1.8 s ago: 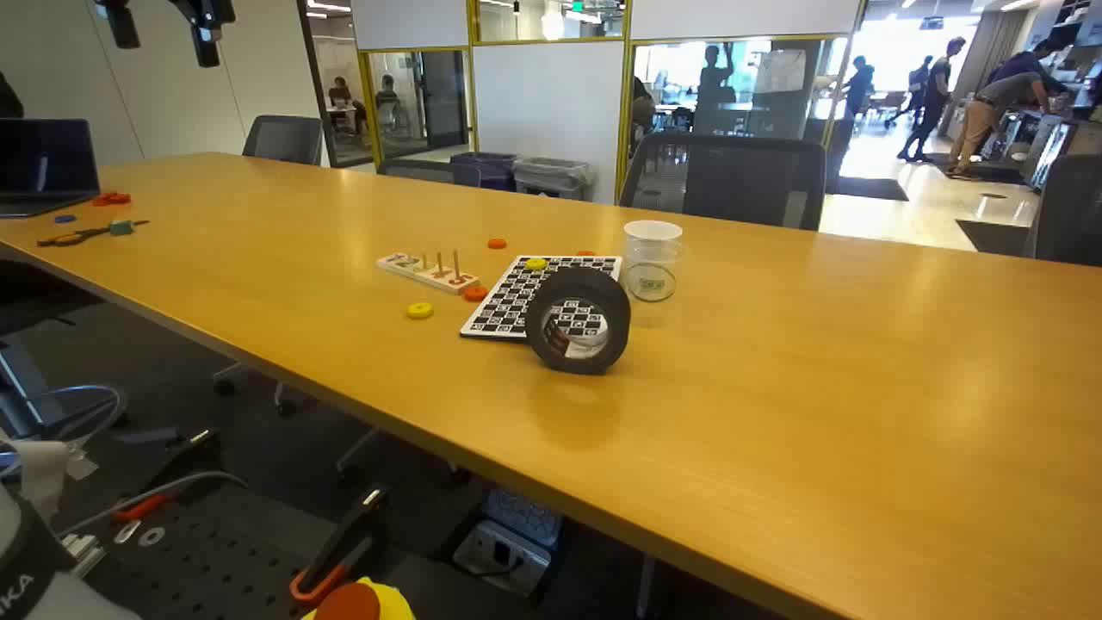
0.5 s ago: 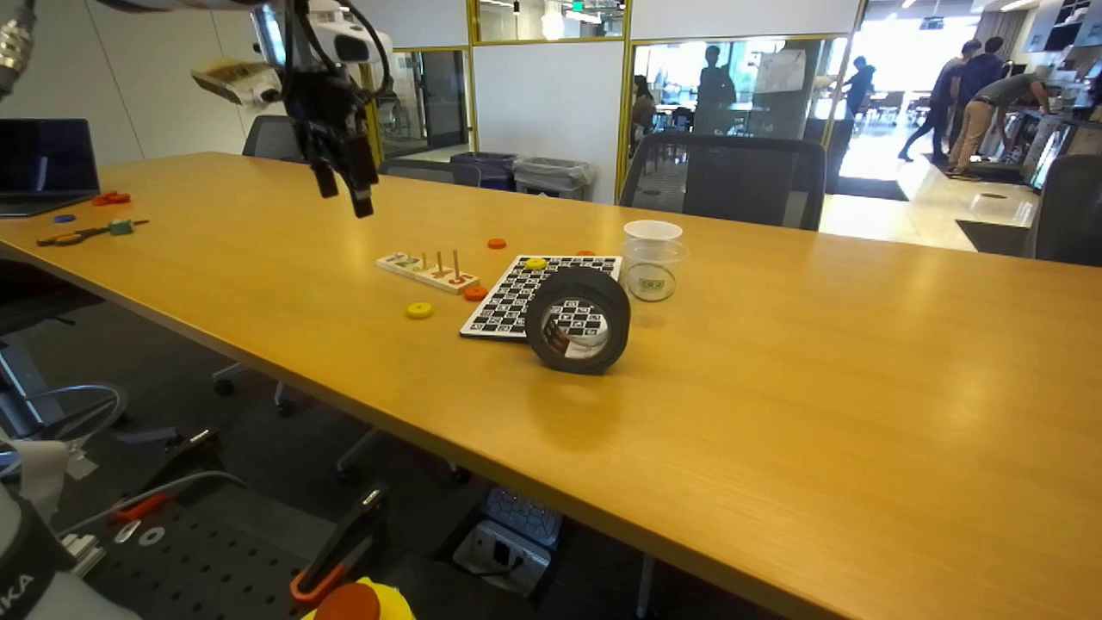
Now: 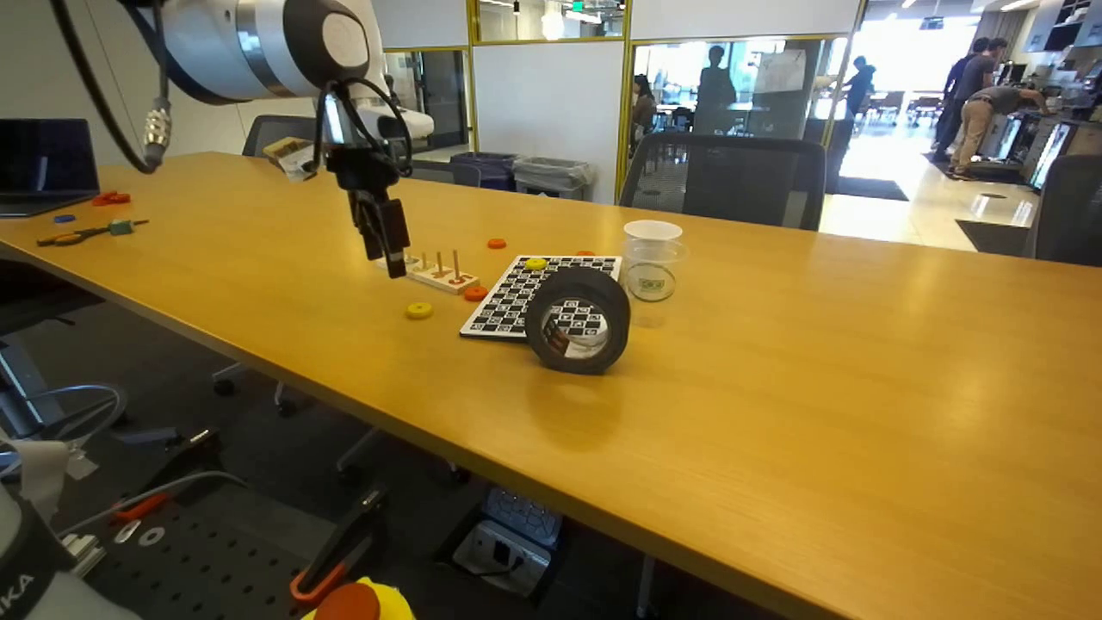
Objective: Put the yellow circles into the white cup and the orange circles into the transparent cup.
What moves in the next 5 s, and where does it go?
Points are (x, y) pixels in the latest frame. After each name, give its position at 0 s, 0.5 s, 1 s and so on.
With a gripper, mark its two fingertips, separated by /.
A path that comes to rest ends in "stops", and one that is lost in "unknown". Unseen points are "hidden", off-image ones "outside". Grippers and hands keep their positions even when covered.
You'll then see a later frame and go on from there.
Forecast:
yellow disc: (420, 310) (420, 310) (420, 310) (420, 310) (420, 310) (420, 310) (426, 307) (470, 265) (546, 218) (611, 211) (642, 215)
gripper: (398, 274)/(376, 258) (419, 297)/(399, 278) (417, 307)/(398, 284) (424, 314)/(403, 291) (428, 317)/(408, 294) (428, 320)/(408, 299) (428, 318)/(418, 308) (468, 278)/(461, 268) (546, 215)/(543, 205) (619, 222)/(622, 211) (641, 227)/(646, 216)

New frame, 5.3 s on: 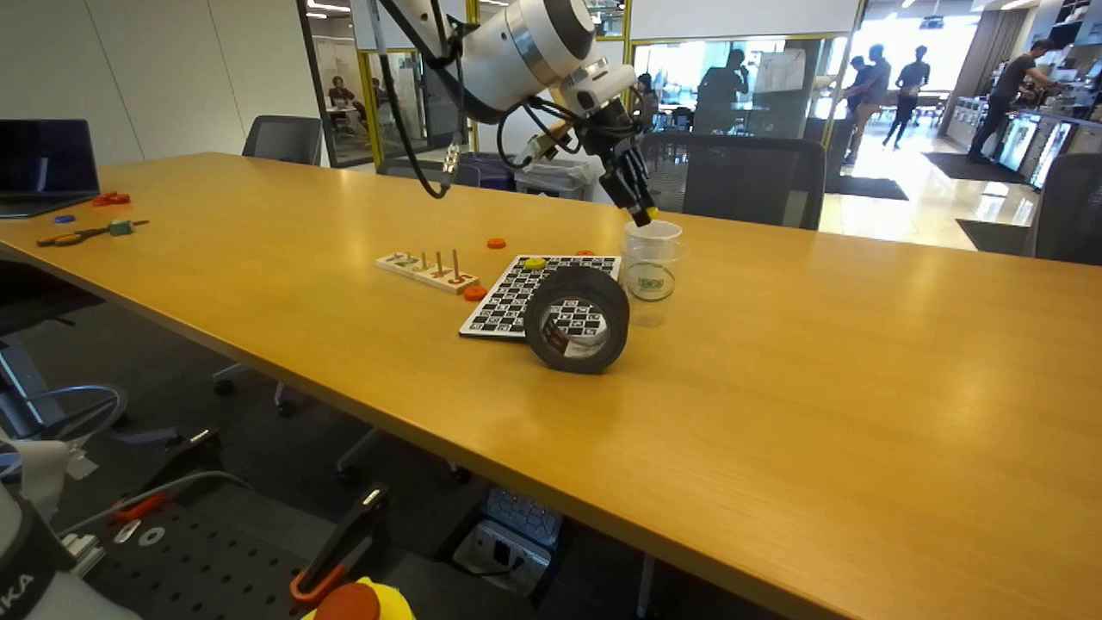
gripper: (646, 223)/(650, 213) (640, 226)/(649, 207) (602, 221)/(612, 199) (546, 229)/(555, 208) (532, 259)/(544, 237) (541, 284)/(553, 262) (555, 294)/(567, 271) (569, 300)/(579, 277) (568, 300)/(578, 276) (569, 297)/(574, 285) (575, 294)/(579, 283)

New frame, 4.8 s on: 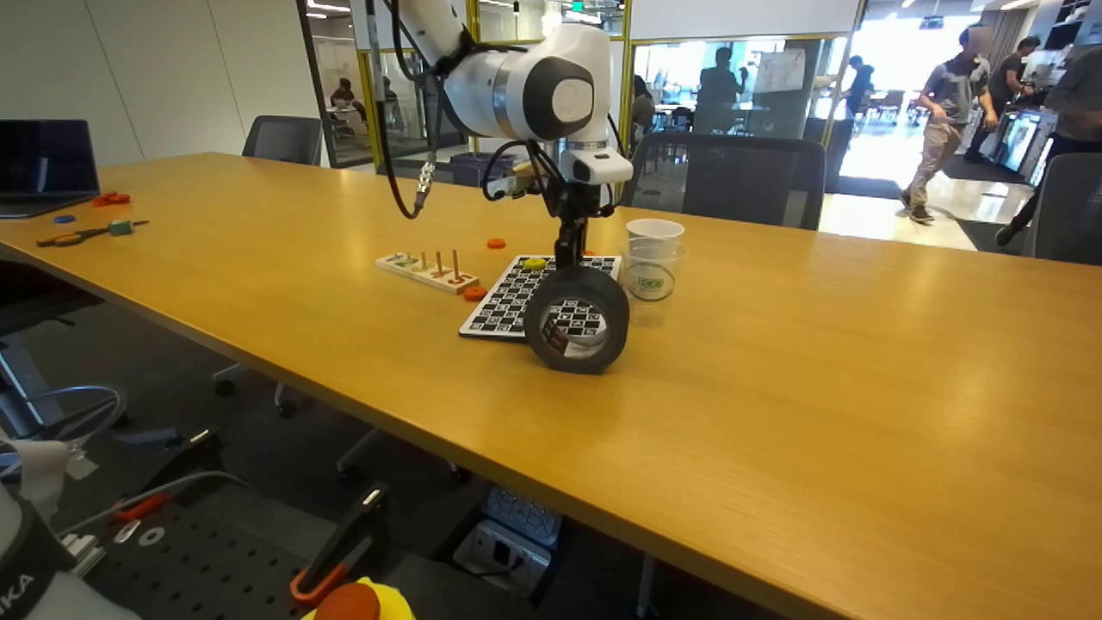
orange disc: hidden hidden (575, 243) (603, 227) (630, 229) (638, 237) (648, 281) (653, 312) stops
gripper: (569, 296)/(573, 286) (582, 281)/(586, 269) (580, 251)/(583, 238) (607, 233)/(611, 218) (635, 234)/(639, 218) (643, 244)/(647, 228) (644, 248)/(653, 218) (617, 228)/(625, 192) (493, 239)/(501, 206) (459, 273)/(472, 244) (453, 295)/(467, 269)

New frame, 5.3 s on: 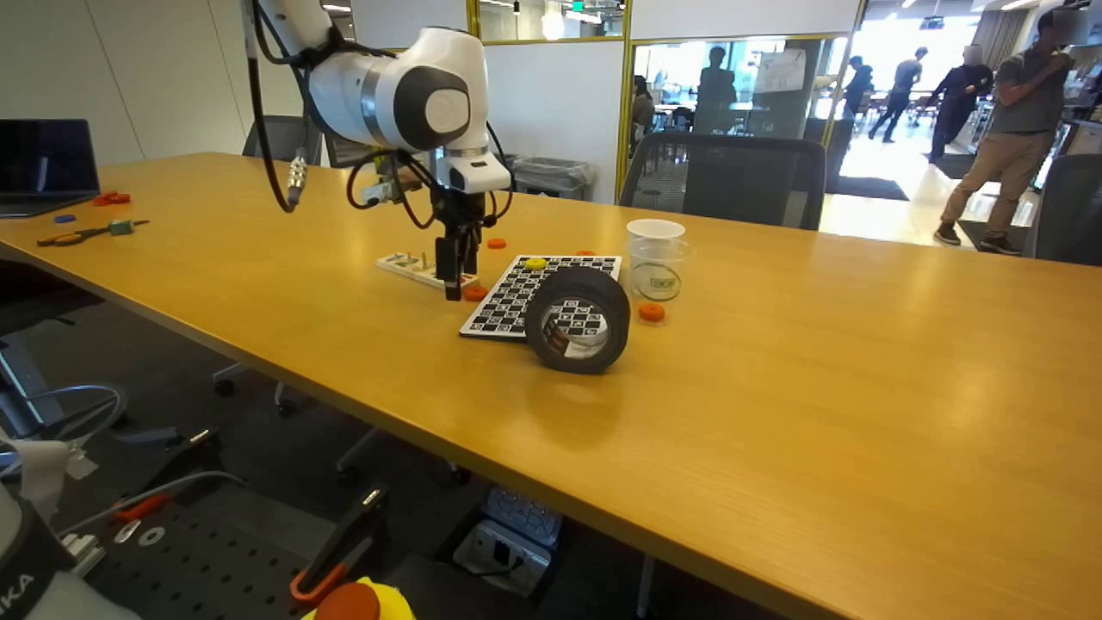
orange disc: (475, 294) (475, 294) (475, 294) (475, 293) (483, 281) (537, 247) (603, 226) (641, 221) (647, 222) (652, 282) (654, 310)
gripper: (454, 299)/(469, 274) (460, 302)/(476, 279) (464, 307)/(481, 285) (471, 304)/(480, 292) (478, 293)/(485, 282) (530, 254)/(537, 241) (599, 239)/(603, 223) (639, 232)/(642, 215) (644, 235)/(647, 217) (640, 244)/(648, 212) (617, 232)/(623, 194)

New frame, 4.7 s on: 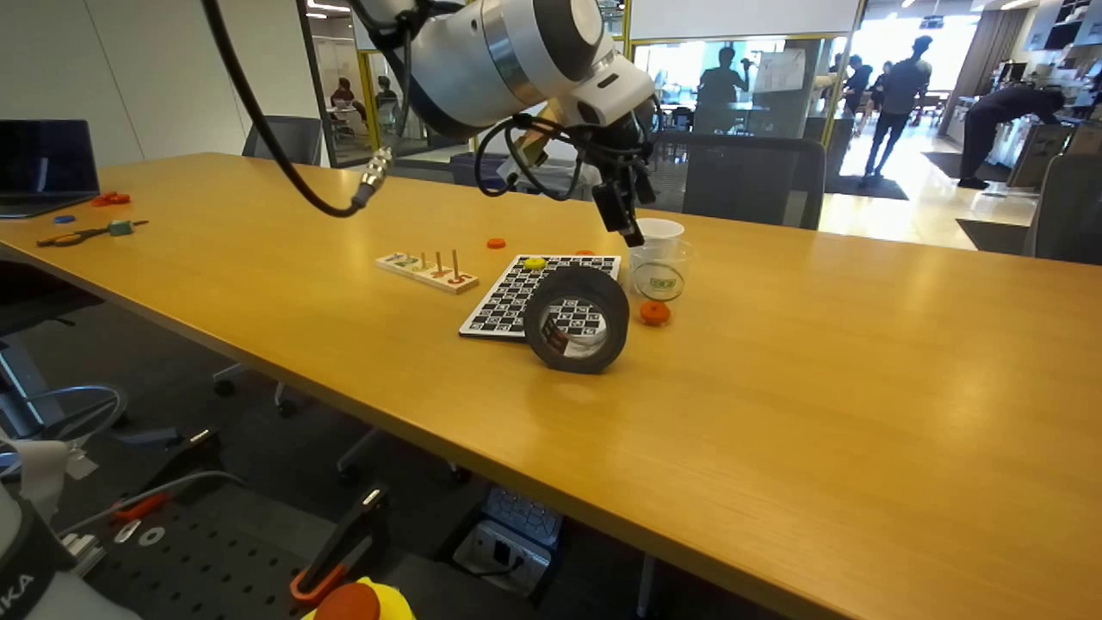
yellow disc: (535, 263) (535, 263) (535, 263) (535, 263) (535, 263) (535, 263) (535, 263) (535, 263) (535, 263) (560, 247) (593, 225)
gripper: (636, 243)/(646, 204) (570, 225)/(574, 190) (493, 222)/(499, 198) (531, 230)/(535, 213) (541, 255)/(545, 240) (539, 264)/(543, 250) (534, 265)/(537, 250) (532, 267)/(535, 252) (533, 269)/(534, 261) (560, 257)/(563, 249) (604, 229)/(610, 220)

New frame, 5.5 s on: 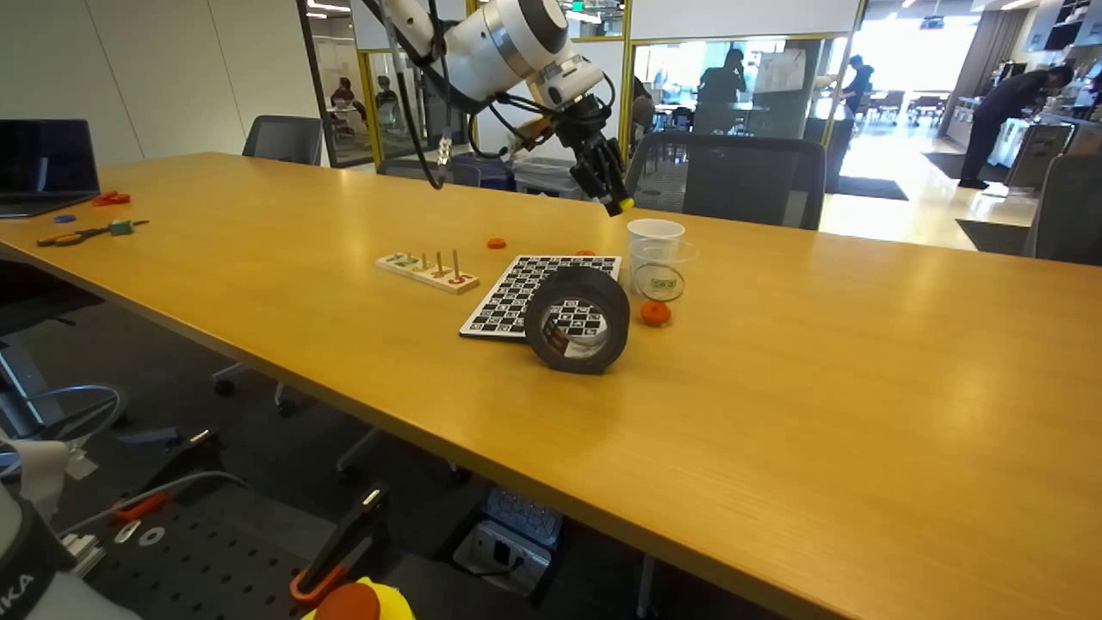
gripper: (618, 213)/(625, 204) (628, 212)/(637, 201) (633, 219)/(644, 207) (612, 221)/(633, 199) (567, 204)/(585, 182) (544, 208)/(575, 191) (545, 216)/(585, 204) (557, 231)/(602, 224) (563, 247)/(607, 244) (561, 251)/(605, 249) (566, 257)/(610, 256)

